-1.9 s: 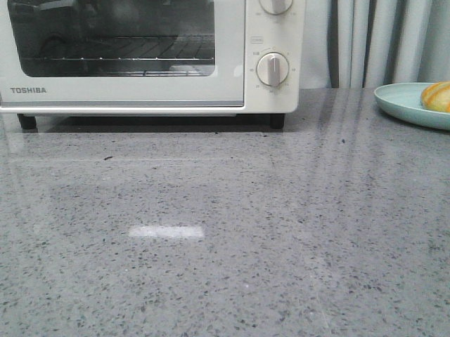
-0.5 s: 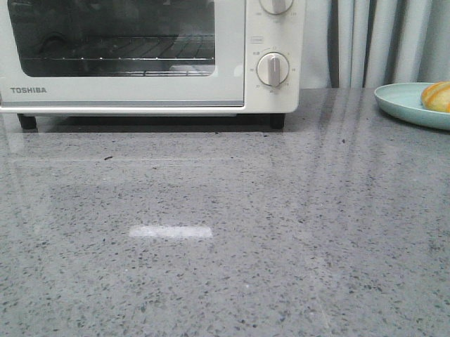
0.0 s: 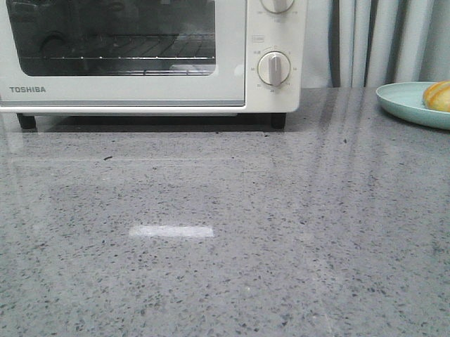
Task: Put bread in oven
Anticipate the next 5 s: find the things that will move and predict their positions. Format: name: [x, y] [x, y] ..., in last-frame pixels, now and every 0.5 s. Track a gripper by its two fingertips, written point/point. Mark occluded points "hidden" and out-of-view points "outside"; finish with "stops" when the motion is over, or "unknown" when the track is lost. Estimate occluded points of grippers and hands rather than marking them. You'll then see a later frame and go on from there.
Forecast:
oven door with glass window: [121, 49] [121, 49] [121, 49] [121, 49] [120, 51] [120, 53] [119, 72] [118, 139] stops
left gripper: outside outside outside outside outside outside [48, 41]/[36, 42] [25, 133]/[7, 148] outside outside outside

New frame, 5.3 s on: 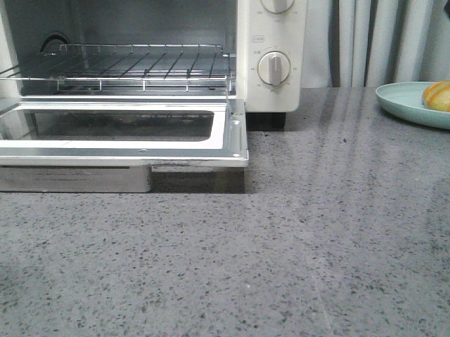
golden croissant: [440, 97] [440, 95] hidden hidden hidden [122, 30] [123, 40] [121, 48] stops
right gripper: outside outside outside outside outside [119, 41]/[146, 56] [118, 50]/[163, 60] [115, 60]/[186, 64] outside outside outside

